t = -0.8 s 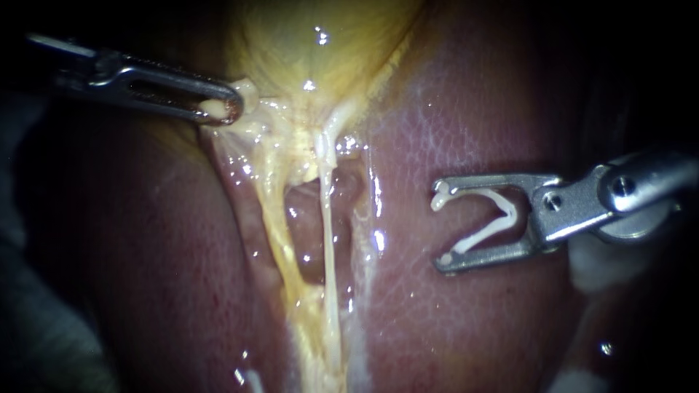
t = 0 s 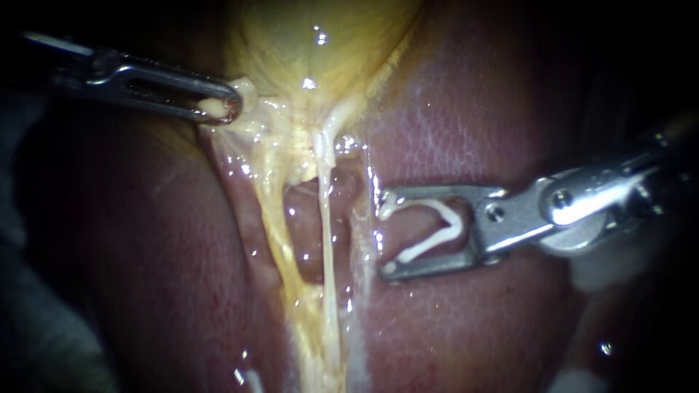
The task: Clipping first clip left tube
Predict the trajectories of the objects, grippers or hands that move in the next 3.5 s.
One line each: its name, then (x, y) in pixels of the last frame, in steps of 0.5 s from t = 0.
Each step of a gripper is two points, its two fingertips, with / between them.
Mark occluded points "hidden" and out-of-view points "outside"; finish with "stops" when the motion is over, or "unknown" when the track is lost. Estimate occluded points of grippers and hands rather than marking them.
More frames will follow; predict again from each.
white plastic clip: (423, 228) (380, 245) (345, 258) (327, 260) (289, 272) (282, 287) (274, 301) (270, 310)
yellowish tissue duct: (281, 246) (281, 246) (281, 246) (281, 246) (281, 249) (277, 252) (274, 255) (272, 257)
right gripper: (381, 196)/(381, 273) (343, 217)/(341, 286) (312, 233)/(308, 297) (294, 237)/(289, 299) (255, 250)/(253, 313) (245, 269)/(245, 325) (236, 289)/(237, 336) (230, 300)/(232, 343)

